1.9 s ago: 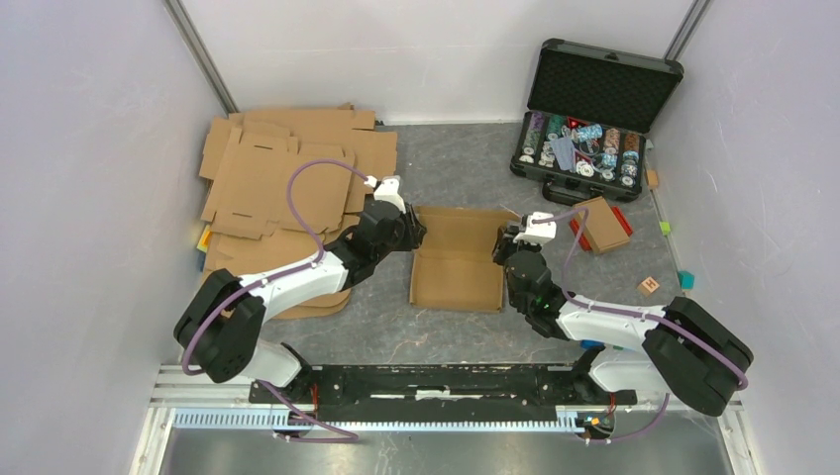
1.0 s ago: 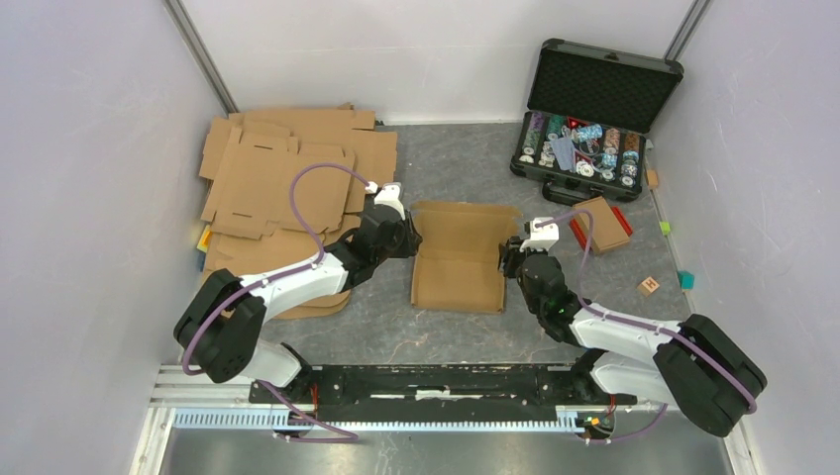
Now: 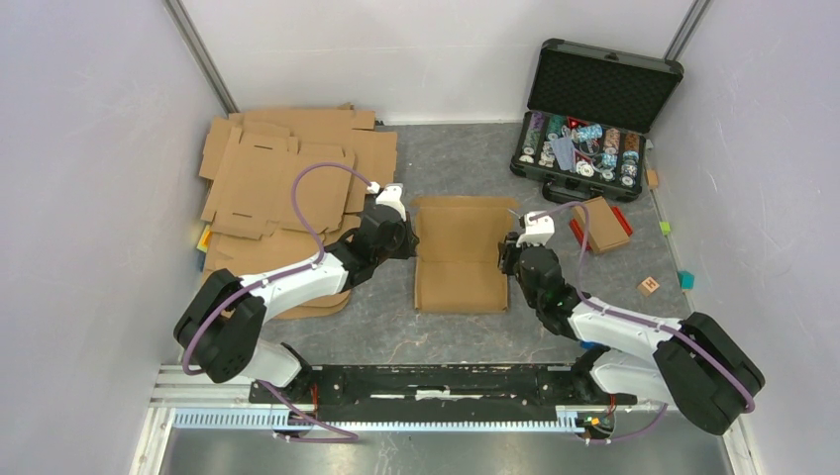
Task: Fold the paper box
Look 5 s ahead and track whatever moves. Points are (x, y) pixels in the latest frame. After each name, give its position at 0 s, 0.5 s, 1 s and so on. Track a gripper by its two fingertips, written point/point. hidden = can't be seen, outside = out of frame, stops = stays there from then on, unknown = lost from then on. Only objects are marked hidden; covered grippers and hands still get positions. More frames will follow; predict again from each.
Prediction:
brown cardboard box with hinged lid: (463, 255) (466, 238) (466, 237) (466, 237) (466, 237) (464, 240) (461, 243) (462, 250) (463, 255) (463, 260) (466, 270)
robot's left gripper: (417, 239)/(417, 239) (416, 239)/(416, 239) (415, 239)/(415, 239) (415, 239)/(415, 239) (415, 239)/(415, 239) (415, 239)/(415, 239) (414, 238)/(414, 238) (418, 241)/(418, 241) (420, 243)/(420, 243) (418, 250)/(418, 250) (422, 264)/(422, 264)
robot's right gripper: (501, 241)/(511, 241) (502, 233)/(524, 232) (495, 219)/(519, 214) (492, 211)/(503, 208) (493, 209)/(513, 204) (492, 203)/(503, 200) (495, 211)/(495, 211) (503, 230)/(503, 230) (503, 236)/(503, 236) (505, 246)/(505, 246) (509, 262)/(509, 262)

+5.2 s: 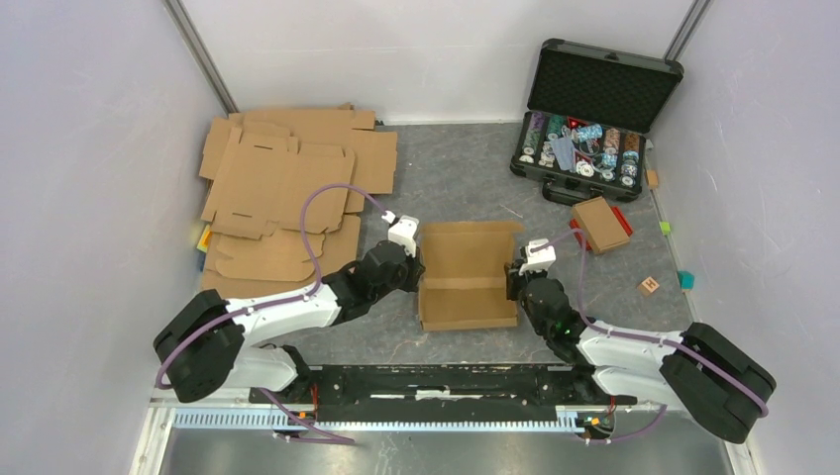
brown cardboard box with hinged lid: (469, 276) (466, 270) (463, 248) (462, 227) (458, 228) (454, 227) (458, 232) (463, 238) stops
robot's left gripper: (424, 267)/(424, 267) (425, 258)/(425, 258) (424, 236)/(424, 236) (393, 219)/(412, 221) (402, 189)/(423, 193) (422, 178)/(424, 179) (418, 184)/(418, 184) (410, 205)/(410, 205) (414, 214)/(414, 214) stops
robot's right gripper: (505, 264)/(506, 264) (502, 253)/(502, 253) (503, 232)/(503, 232) (508, 226)/(508, 226) (500, 230)/(500, 230) (498, 230)/(498, 230) (488, 227)/(500, 225) (474, 227)/(503, 220) (463, 233)/(489, 227) (528, 215)/(528, 215) (520, 186)/(520, 186)

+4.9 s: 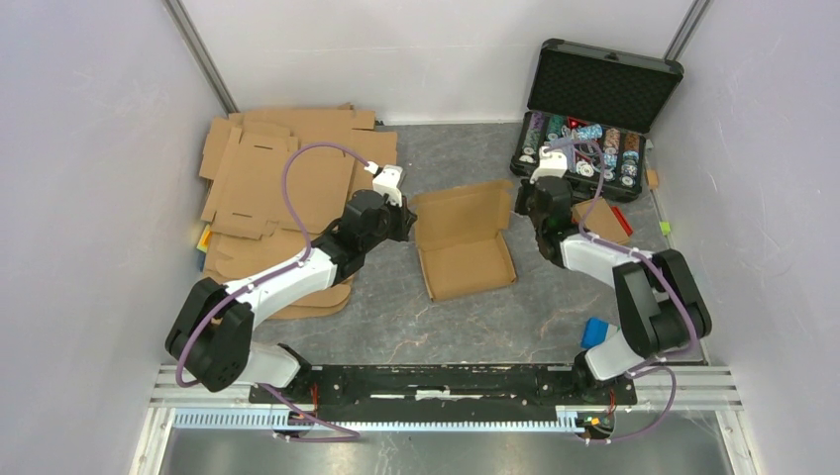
brown cardboard box with hinged lid: (463, 240) (461, 244) (459, 253) (455, 267) (454, 279) (453, 279) (453, 284) stops
robot's left gripper: (415, 215)/(415, 215) (416, 218)/(416, 218) (419, 221)/(419, 221) (419, 234)/(419, 234) (416, 246)/(416, 246) stops
robot's right gripper: (524, 188)/(524, 188) (496, 204)/(496, 204) (497, 222)/(497, 222) (495, 237)/(495, 237) (500, 248)/(500, 248) (514, 258)/(514, 258) (494, 267)/(494, 267) (514, 271)/(514, 271) (492, 284)/(492, 284) (499, 279)/(507, 278) (500, 295)/(514, 289)

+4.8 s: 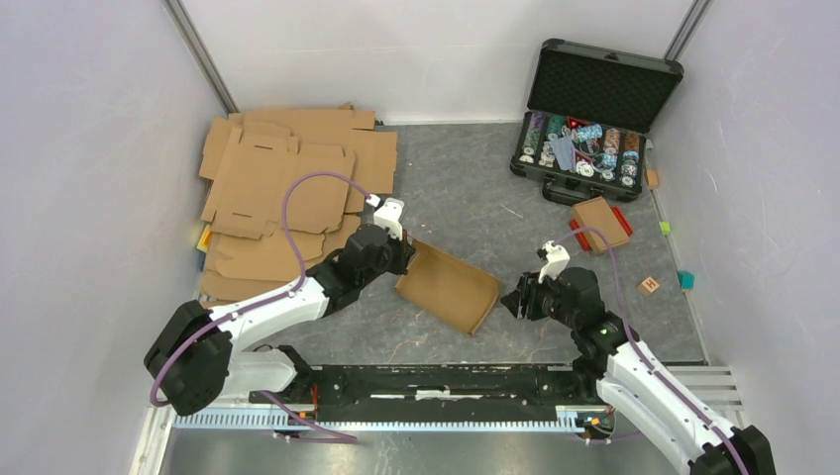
robot's left gripper: (413, 248)/(413, 248) (412, 247)/(412, 247) (412, 247)/(412, 247) (414, 249)/(414, 249) (415, 250)/(415, 250) (413, 251)/(413, 251) (402, 270)/(407, 272) (391, 263)/(404, 265) (420, 266)/(422, 267) (424, 280)/(425, 281) (432, 270)/(434, 271)
robot's right gripper: (501, 299)/(515, 295) (491, 290)/(503, 283) (487, 281)/(495, 277) (483, 273)/(491, 270) (481, 274)/(499, 266) (485, 230)/(513, 219) (479, 279)/(498, 273) (482, 286)/(498, 280) (481, 286)/(493, 281) (488, 289)/(497, 284) (478, 299)/(478, 299)

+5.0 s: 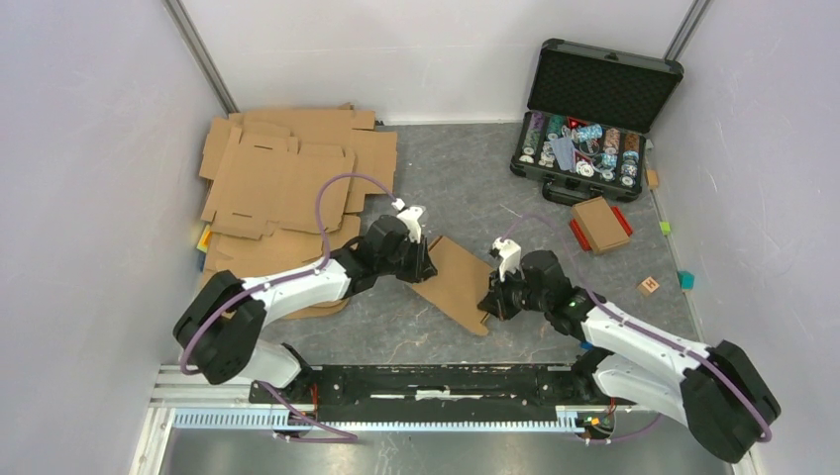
robot's left gripper: (433, 271)/(435, 272) (434, 278)/(437, 278) (426, 278)/(429, 279) (403, 284)/(408, 285) (395, 290)/(414, 288) (413, 291)/(424, 287) (420, 289)/(426, 286) (406, 287)/(419, 284) (409, 294)/(421, 290) (421, 297)/(428, 293) (425, 295)/(429, 293)
robot's right gripper: (478, 305)/(478, 305) (477, 305)/(478, 304) (463, 282)/(489, 262) (458, 294)/(480, 273) (464, 300)/(488, 285) (462, 299)/(486, 287) (458, 300)/(481, 288) (458, 299)/(480, 287) stops

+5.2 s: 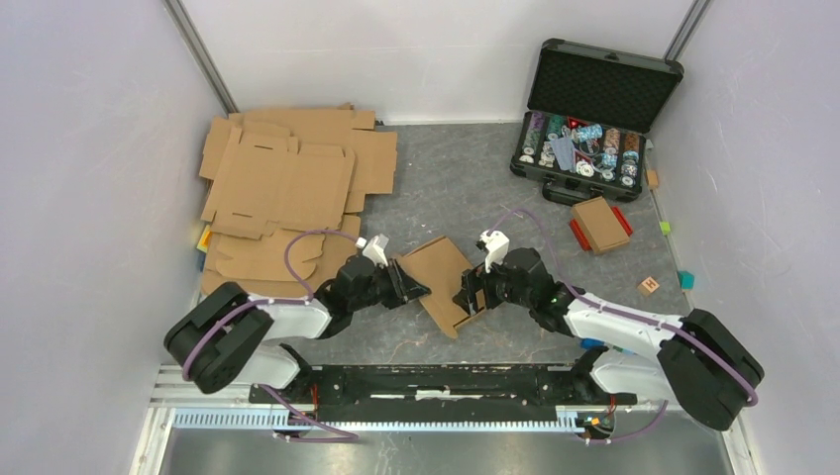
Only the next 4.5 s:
robot's left gripper: (427, 291)/(430, 290) (431, 284)/(433, 283) (425, 288)/(430, 288) (411, 304)/(424, 302) (412, 302)/(424, 301) (400, 295)/(415, 293) (385, 285)/(392, 283) (394, 303)/(394, 303) (414, 303)/(414, 303) (422, 300)/(422, 300)
robot's right gripper: (453, 299)/(477, 282) (467, 293)/(494, 276) (468, 301)/(495, 284) (466, 304)/(491, 287) (469, 301)/(493, 279) (455, 304)/(480, 281) (477, 282)/(490, 272) (476, 272)/(476, 272) stops

